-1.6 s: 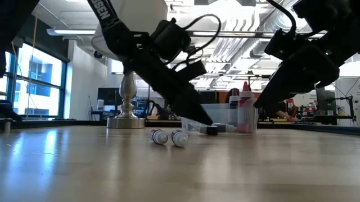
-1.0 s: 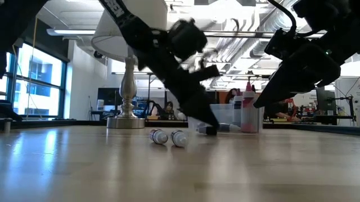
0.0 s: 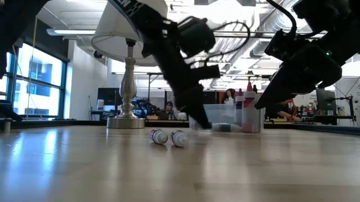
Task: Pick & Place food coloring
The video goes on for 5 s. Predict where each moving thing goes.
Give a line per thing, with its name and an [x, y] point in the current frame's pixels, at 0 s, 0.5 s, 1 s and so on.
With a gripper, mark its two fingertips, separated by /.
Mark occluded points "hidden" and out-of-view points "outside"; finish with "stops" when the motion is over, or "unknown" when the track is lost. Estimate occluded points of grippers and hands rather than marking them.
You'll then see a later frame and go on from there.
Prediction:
robot's left gripper: [207, 126]/[207, 127] [221, 94]/[222, 95] [210, 103]/[213, 106] [160, 47]/[160, 45] [135, 54]/[121, 45] [150, 94]/[134, 91] [167, 126]/[152, 122] [166, 143]/[153, 138] [170, 144]/[161, 139] [164, 153]/[153, 154] [173, 143]/[169, 144]
robot's right gripper: [257, 105]/[255, 106] [257, 106]/[255, 107] [257, 106]/[255, 107] [251, 90]/[248, 93] [229, 74]/[226, 80] [206, 96]/[202, 98] [214, 109]/[209, 110] [218, 114]/[213, 114] [218, 114]/[213, 115] [218, 114]/[213, 115] [223, 116]/[217, 117]

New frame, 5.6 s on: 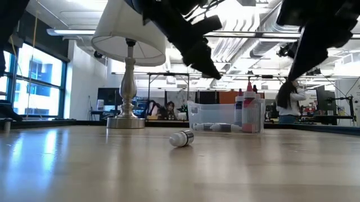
small white-capped food coloring bottle: [209, 74] [209, 105] [207, 117] [203, 127] [203, 127] [203, 127] [203, 127] hidden [203, 127] stops
small white-capped food coloring bottle: [182, 138] [182, 138] [180, 139] [180, 139] [181, 139] [181, 139] [181, 139] [179, 139] [174, 112] [185, 103] [206, 118]
robot's left gripper: [218, 77]/[218, 78] [217, 106]/[219, 107] [223, 98]/[226, 97] [186, 46]/[185, 39] [136, 54]/[128, 45] [127, 76]/[116, 67] [125, 90]/[114, 82] [128, 90]/[117, 83] [127, 91]/[117, 83] [126, 92]/[116, 84] [132, 95]/[126, 89]
robot's right gripper: [295, 75]/[290, 80] [289, 60]/[286, 64] [280, 55]/[278, 60] [254, 56]/[248, 63] [227, 58]/[221, 63] [168, 80]/[166, 84] [175, 89]/[164, 96] [181, 154]/[171, 149] [165, 139]/[163, 138] [194, 72]/[196, 71] [210, 99]/[213, 97]

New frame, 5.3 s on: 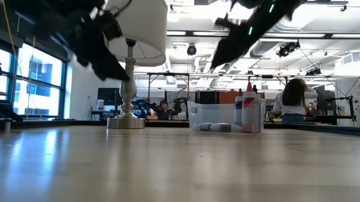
robot's left gripper: [130, 80]/[125, 73] [84, 27]/[75, 18] [92, 38]/[83, 30] [91, 52]/[80, 45] [92, 58]/[83, 52] stops
robot's right gripper: [210, 74]/[213, 72] [257, 12]/[255, 17] [275, 29]/[272, 34] [278, 39]/[274, 44] stops

